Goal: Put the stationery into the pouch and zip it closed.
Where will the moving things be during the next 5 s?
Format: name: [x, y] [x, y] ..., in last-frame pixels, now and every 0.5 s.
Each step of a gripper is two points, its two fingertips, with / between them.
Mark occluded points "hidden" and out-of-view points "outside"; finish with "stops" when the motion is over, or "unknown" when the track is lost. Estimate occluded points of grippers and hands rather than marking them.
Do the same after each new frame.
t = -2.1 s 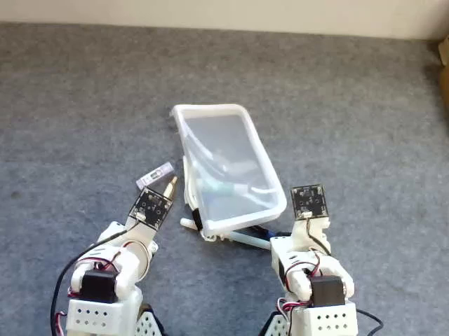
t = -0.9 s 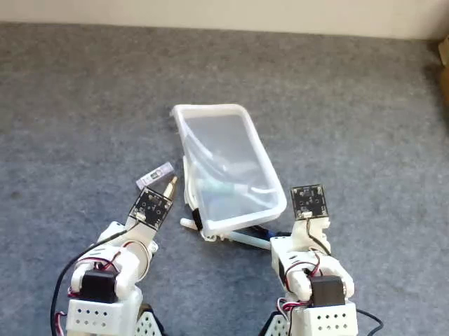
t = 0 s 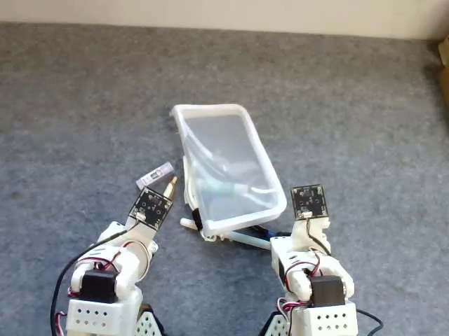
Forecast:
translucent zipper pouch: [228, 168] [228, 168] [228, 168] [228, 168] [227, 157] [228, 141] [230, 125] [231, 112] stops
right gripper: [280, 234]/[286, 233] [280, 228]/[286, 228] [268, 224]/[275, 223] [249, 222]/[255, 220] [246, 207]/[252, 206] [249, 189]/[255, 189] [252, 173]/[259, 174] [252, 161]/[260, 163] [237, 164]/[250, 170] [224, 168]/[241, 176] [220, 171]/[235, 179]

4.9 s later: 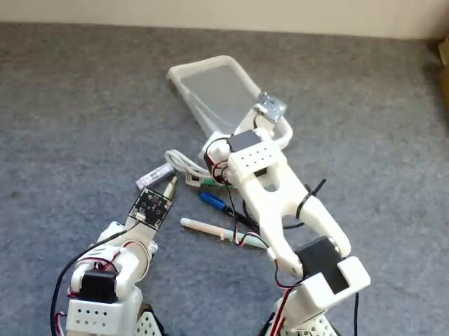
translucent zipper pouch: [229, 110] [230, 111] [231, 113] [230, 115] [226, 114] [227, 115] [229, 121] [230, 124] stops
right gripper: [220, 170]/[236, 179] [219, 174]/[231, 181] [219, 177]/[228, 182] [220, 182]/[227, 186] [221, 183]/[227, 186] [225, 187]/[231, 187] [233, 193]/[239, 191] [239, 203]/[244, 200] [241, 209]/[246, 206] [242, 212]/[247, 208] [243, 213]/[249, 210]

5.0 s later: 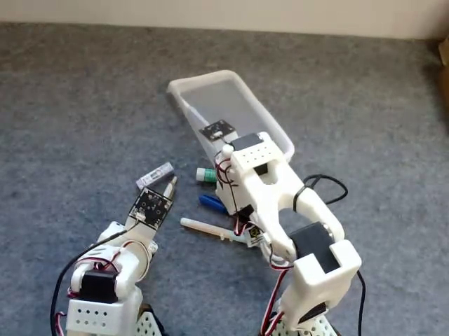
translucent zipper pouch: [230, 125] [230, 125] [231, 127] [231, 130] [231, 131] [230, 131] [232, 131] [231, 140] [228, 145] [225, 148] [222, 151]
left gripper: [141, 227]/[146, 229] [141, 227]/[146, 229] [141, 227]/[146, 229] [141, 227]/[146, 229] [140, 225]/[145, 227] [139, 222]/[145, 224] [132, 207]/[161, 214] [131, 192]/[192, 201] [137, 189]/[201, 201] [143, 187]/[204, 205] [148, 186]/[206, 206]
right gripper: [243, 213]/[249, 210] [242, 213]/[248, 209] [239, 206]/[246, 202] [235, 194]/[242, 191] [234, 186]/[240, 184] [234, 181]/[241, 178] [237, 179]/[244, 177] [231, 189]/[238, 185] [223, 197]/[230, 193] [215, 204]/[222, 200] [209, 209]/[215, 205]

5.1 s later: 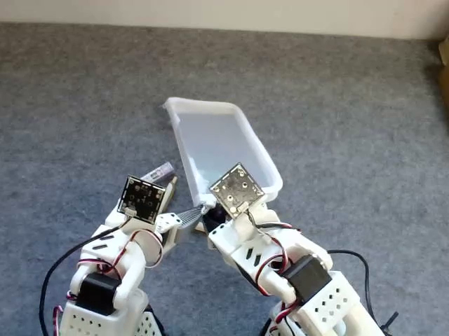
translucent zipper pouch: [222, 151] [215, 142] [214, 140] [215, 141] [215, 142] [213, 143] [209, 146] [206, 148] [203, 148] [201, 148] [206, 148]
left gripper: [147, 185]/[206, 205] [149, 186]/[190, 194] [149, 186]/[186, 192] [149, 186]/[180, 190] [150, 186]/[174, 188] [148, 184]/[166, 185] [144, 181]/[158, 182] [140, 178]/[149, 178] [140, 177]/[148, 178] [140, 177]/[147, 178] [147, 178]/[154, 180]
right gripper: [209, 209]/[215, 205] [207, 207]/[213, 202] [207, 206]/[213, 202] [206, 205]/[212, 201] [205, 205]/[210, 200] [210, 206]/[216, 201] [221, 208]/[226, 203] [231, 211]/[236, 205] [246, 207]/[251, 201] [262, 203]/[266, 197] [267, 200]/[272, 194]

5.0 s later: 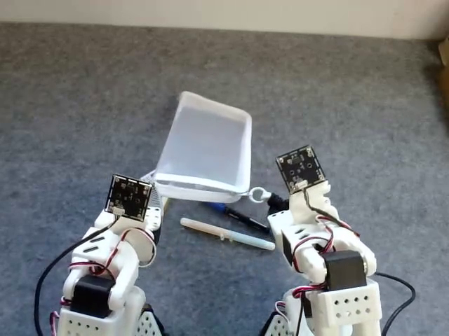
translucent zipper pouch: [206, 148] [217, 152] [223, 158] [221, 159] [217, 161] [211, 172] [200, 176] [163, 165] [129, 163] [115, 165] [110, 166]
left gripper: [147, 178]/[154, 180] [146, 183]/[170, 189] [154, 188]/[181, 195] [156, 189]/[184, 198] [155, 187]/[176, 195] [150, 185]/[160, 190] [138, 180]/[146, 183] [104, 166]/[113, 168] [73, 165]/[82, 165] [59, 167]/[69, 167] [54, 168]/[64, 168]
right gripper: [267, 200]/[272, 194] [269, 198]/[275, 193] [263, 197]/[270, 192] [254, 204]/[261, 199] [252, 206]/[260, 201] [255, 213]/[283, 198] [265, 210]/[302, 193] [269, 209]/[306, 194] [264, 208]/[298, 195] [247, 202]/[278, 189] [224, 194]/[250, 179]

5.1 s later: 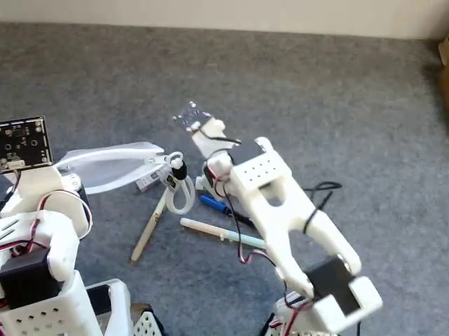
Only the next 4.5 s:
translucent zipper pouch: [109, 167] [103, 167] [102, 167] [113, 166] [127, 164] [137, 153] [134, 136] [133, 129] stops
green and white glue stick: [223, 186] [223, 188] [223, 193] [234, 187] [247, 180] [258, 161] [251, 134] [207, 120] [165, 112] [146, 109]
left gripper: [53, 169]/[63, 168] [47, 169]/[57, 168] [46, 169]/[55, 169] [57, 167]/[67, 167] [72, 162]/[82, 162] [82, 149]/[92, 149] [78, 130]/[88, 130] [77, 123]/[87, 123] stops
right gripper: [219, 192]/[245, 177] [214, 194]/[233, 180] [218, 199]/[229, 188] [227, 190]/[239, 180] [239, 178]/[252, 170] [246, 153]/[264, 148] [236, 125]/[261, 120] [190, 112]/[215, 103] [147, 102]/[173, 90] [129, 102]/[153, 90]

